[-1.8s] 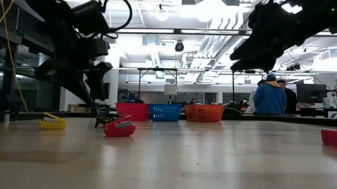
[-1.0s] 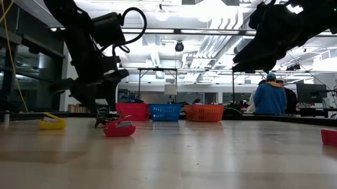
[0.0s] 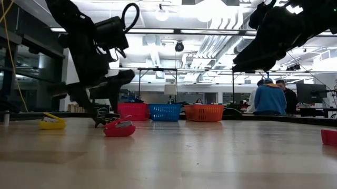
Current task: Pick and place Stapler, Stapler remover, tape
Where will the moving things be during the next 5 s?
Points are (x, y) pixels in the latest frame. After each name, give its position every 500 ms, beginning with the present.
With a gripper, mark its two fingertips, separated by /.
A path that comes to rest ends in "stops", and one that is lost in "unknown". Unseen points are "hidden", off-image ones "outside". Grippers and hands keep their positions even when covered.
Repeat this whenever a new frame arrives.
black staple remover: (106, 121) (109, 120) (113, 119) (118, 117) (115, 119) (112, 121) (112, 122) (111, 122) (110, 122) (112, 122) (133, 119)
robot's left gripper: (117, 116)/(99, 122) (120, 120)/(101, 126) (118, 116)/(103, 120) (124, 111)/(113, 114) (126, 114)/(108, 118) (134, 108)/(117, 114) (124, 106)/(104, 109) (121, 117)/(99, 120) (122, 119)/(99, 122) (127, 122)/(103, 126) (128, 120)/(117, 121)

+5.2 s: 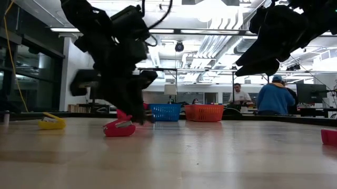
black staple remover: (146, 117) (171, 85) (162, 83) (162, 84) (164, 92) (167, 97) hidden hidden hidden hidden hidden
robot's left gripper: (144, 116)/(139, 117) (168, 83)/(168, 86) (161, 84)/(162, 85) (161, 82)/(162, 82) (163, 91)/(164, 92) (165, 98)/(166, 99) (162, 101)/(164, 102) (161, 100)/(166, 102) (156, 85)/(161, 88) (150, 84)/(154, 83) (153, 83)/(157, 82)
robot's right gripper: (237, 65)/(236, 75) (233, 67)/(234, 74) (232, 67)/(234, 73) (231, 67)/(234, 72) (226, 69)/(232, 72) (225, 73)/(229, 75) (223, 71)/(227, 75) (224, 71)/(227, 75) (227, 72)/(227, 77) (245, 83)/(235, 84) (274, 76)/(249, 74)

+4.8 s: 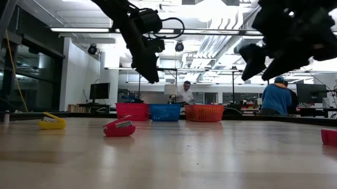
robot's left gripper: (153, 83)/(157, 82) (151, 80)/(156, 79) (149, 68)/(157, 66) (139, 40)/(152, 31) (136, 34)/(151, 22) (138, 45)/(154, 35) (137, 47)/(153, 36) (136, 47)/(152, 37) stops
robot's right gripper: (262, 79)/(243, 80) (301, 70)/(266, 67) outside/(309, 81) outside/(334, 87) outside/(321, 119) outside/(312, 119) outside/(327, 142) outside outside outside outside/(331, 148)

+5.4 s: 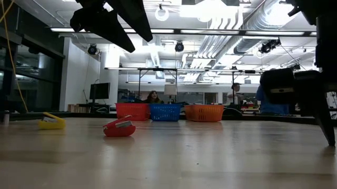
red staple remover: hidden (336, 139) (336, 139) (336, 139) (335, 139) (335, 139) (309, 127) (265, 107) (221, 87) (198, 77) (199, 78)
robot's left gripper: (135, 49)/(151, 38) (135, 49)/(151, 38) (135, 49)/(150, 38) (134, 49)/(150, 38) (134, 50)/(150, 39) (134, 50)/(150, 39) (135, 49)/(150, 38) (153, 38)/(167, 31) (164, 73)/(175, 78) (153, 102)/(160, 109) (178, 97)/(184, 97)
robot's right gripper: outside outside outside/(335, 158) outside outside outside outside (290, 129)/(277, 126) (227, 95)/(223, 93) (200, 82)/(199, 81) (200, 83)/(199, 82)

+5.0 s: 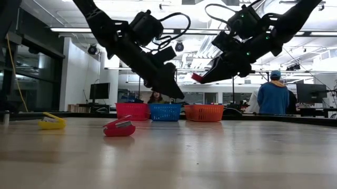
red staple remover: (199, 78) (199, 79) (198, 79) (197, 79) (196, 79) (196, 79) (196, 79) (195, 78) (193, 81) (190, 85) (184, 89)
robot's left gripper: (178, 97)/(184, 97) (189, 84)/(194, 83) (191, 81)/(196, 80) (193, 79)/(198, 77) (194, 77)/(199, 74) (194, 77)/(198, 75) (196, 76)/(198, 75) (196, 76)/(198, 74) (197, 76)/(198, 75) (196, 78)/(197, 77) (185, 87)/(187, 87)

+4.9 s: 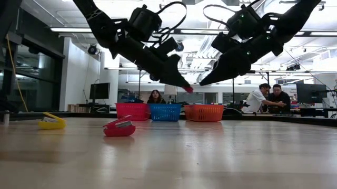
red staple remover: (187, 88) (167, 87) (144, 97) hidden hidden hidden hidden hidden hidden hidden hidden
robot's left gripper: (187, 85)/(189, 85) (171, 87)/(173, 88) (143, 94)/(146, 95) (139, 105)/(142, 105) (133, 96)/(141, 95) (101, 87)/(108, 85) (79, 90)/(88, 87) (66, 104)/(75, 104) (63, 108)/(73, 107) (50, 115)/(60, 115) (44, 123)/(54, 123)
robot's right gripper: (200, 84)/(199, 85) (208, 78)/(211, 77) (211, 82)/(215, 81) (211, 82)/(215, 81) (212, 83)/(216, 82) (213, 85)/(216, 85) (213, 85)/(215, 85) (218, 89)/(219, 91) (220, 88)/(219, 90) stops

